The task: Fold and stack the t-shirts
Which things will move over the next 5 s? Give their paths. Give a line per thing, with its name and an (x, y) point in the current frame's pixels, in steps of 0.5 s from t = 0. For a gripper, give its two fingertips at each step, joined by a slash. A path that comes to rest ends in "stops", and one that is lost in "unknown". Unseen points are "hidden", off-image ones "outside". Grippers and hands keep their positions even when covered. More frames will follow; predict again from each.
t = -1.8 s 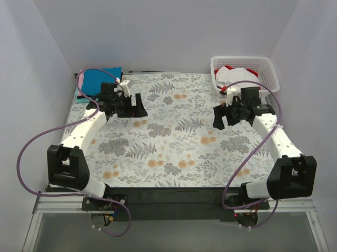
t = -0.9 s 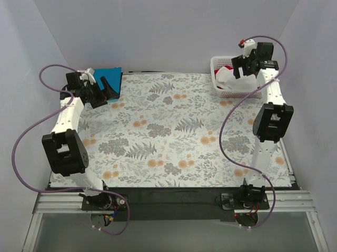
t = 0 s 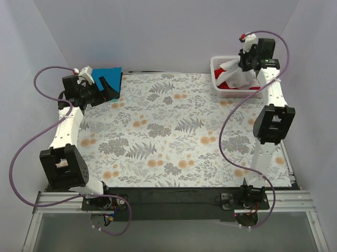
white t-shirt: (238, 75) (203, 84) (178, 113) (172, 137) (172, 137) (170, 139) (171, 144) stops
robot's left gripper: (107, 98)/(119, 93) (109, 98)/(121, 94) (112, 103)/(123, 103) (135, 126)/(142, 128) (134, 136)/(141, 137) (136, 142)/(136, 142) (122, 143)/(123, 143) (116, 146)/(120, 147) (140, 121)/(146, 125) (140, 130)/(145, 133) (139, 131)/(144, 133)
robot's right gripper: (240, 64)/(240, 64) (210, 35)/(210, 35) (237, 96)/(251, 95) (196, 130)/(203, 124) (173, 150)/(177, 140) (178, 146)/(178, 146) (219, 129)/(219, 129) (229, 137)/(229, 137) (221, 138)/(224, 135) (222, 152)/(224, 148) (221, 155)/(223, 151)

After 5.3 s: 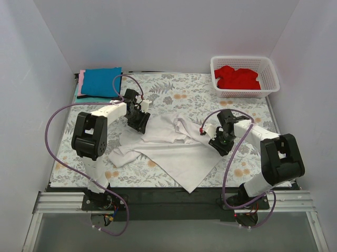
robot's left gripper: (139, 131)/(144, 133) (138, 130)/(142, 132) (151, 119)/(155, 123) (178, 137)/(179, 141) (185, 143)/(186, 146) (186, 140)/(186, 143) (185, 138)/(185, 141) (185, 139)/(185, 143) (187, 139)/(187, 145) (188, 140)/(189, 147) (189, 141)/(189, 142)
robot's right gripper: (222, 155)/(223, 151) (224, 152)/(224, 152) (218, 142)/(218, 142) (221, 137)/(221, 137) (219, 139)/(219, 139) (218, 139)/(218, 139) (219, 139)/(219, 139) (219, 140)/(219, 140) (219, 141)/(219, 141) stops

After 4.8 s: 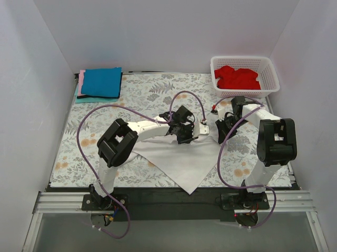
white t-shirt: (173, 148) (173, 143) (175, 126) (173, 102) (172, 93) (176, 49) (168, 58) (166, 103) (165, 118) (167, 118) (169, 116)
robot's left gripper: (190, 141)/(190, 143) (175, 121)/(175, 121) (126, 80)/(127, 81) (87, 62)/(89, 62) (93, 43)/(94, 44) (85, 5)/(86, 6) (93, 65)/(94, 66) (116, 132)/(117, 133) (119, 155)/(120, 156) (116, 150)/(116, 151) (123, 121)/(123, 122)
robot's right gripper: (219, 143)/(219, 143) (220, 140)/(220, 140) (233, 89)/(233, 89) (255, 68)/(255, 68) (248, 41)/(248, 41) (247, 7)/(247, 7) (231, 58)/(231, 58) (216, 133)/(216, 133) (223, 146)/(223, 146) (226, 150)/(226, 150) (222, 128)/(222, 128)

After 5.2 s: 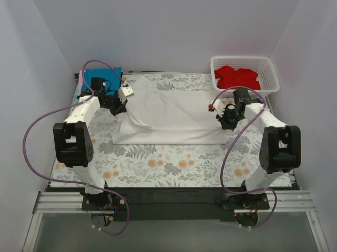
robot's left gripper: (127, 110)/(127, 111) (126, 108)/(127, 108) (126, 108)/(127, 109) (111, 114)/(119, 116) (116, 130)/(123, 131) (120, 134)/(121, 134) (121, 134)/(121, 134) (120, 134)/(121, 134) (118, 133)/(123, 132) (116, 126)/(119, 126) (119, 140)/(120, 140)
robot's right gripper: (223, 128)/(223, 128) (223, 127)/(223, 127) (222, 128)/(222, 128) (222, 129)/(222, 129) (222, 130)/(222, 130) (222, 131)/(222, 131) (223, 127)/(223, 127) (223, 126)/(223, 126) (223, 126)/(225, 123) (224, 123)/(225, 122) (220, 137)/(220, 137)

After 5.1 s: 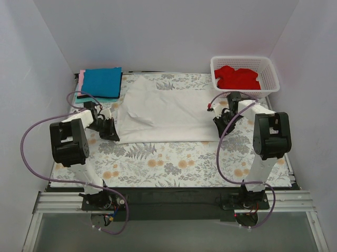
white t-shirt: (168, 113) (170, 128) (170, 129) (170, 129) (170, 129) (170, 135) (171, 137) (171, 137) (171, 137) (171, 136) (171, 134)
robot's left gripper: (119, 141)/(119, 140) (115, 148)/(118, 148) (146, 131)/(147, 132) (155, 126)/(157, 127) (130, 130)/(132, 131) (123, 160)/(125, 160) (127, 116)/(133, 118) (133, 99)/(139, 100) (134, 99)/(141, 100) (140, 97)/(146, 99) (141, 95)/(147, 97)
robot's right gripper: (220, 138)/(220, 138) (224, 156)/(225, 156) (221, 142)/(221, 141) (219, 138)/(219, 137) (218, 150)/(218, 150) (220, 162)/(220, 162) (218, 122)/(222, 117) (219, 113)/(224, 109) (219, 115)/(222, 112) stops

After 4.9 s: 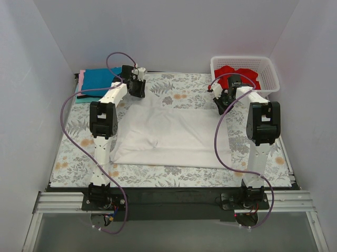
white t-shirt: (171, 134) (171, 133) (171, 133) (171, 133) (171, 134) (171, 142) (172, 144) stops
robot's left gripper: (143, 96)/(145, 97) (140, 94)/(146, 95) (141, 93)/(146, 95) (144, 95)/(145, 96) (136, 91)/(137, 91) (131, 110)/(132, 110) (128, 140)/(129, 140) (129, 135)/(129, 135) (129, 142)/(132, 143) (132, 124)/(138, 127) (140, 133)/(145, 135)
robot's right gripper: (220, 114)/(220, 114) (220, 114)/(220, 114) (220, 114)/(220, 114) (220, 114)/(220, 114) (222, 110)/(222, 110) (224, 124)/(224, 124) (224, 138)/(224, 138) (225, 132)/(225, 132) (227, 131)/(227, 131) (227, 136)/(229, 132) (224, 137)/(226, 134)

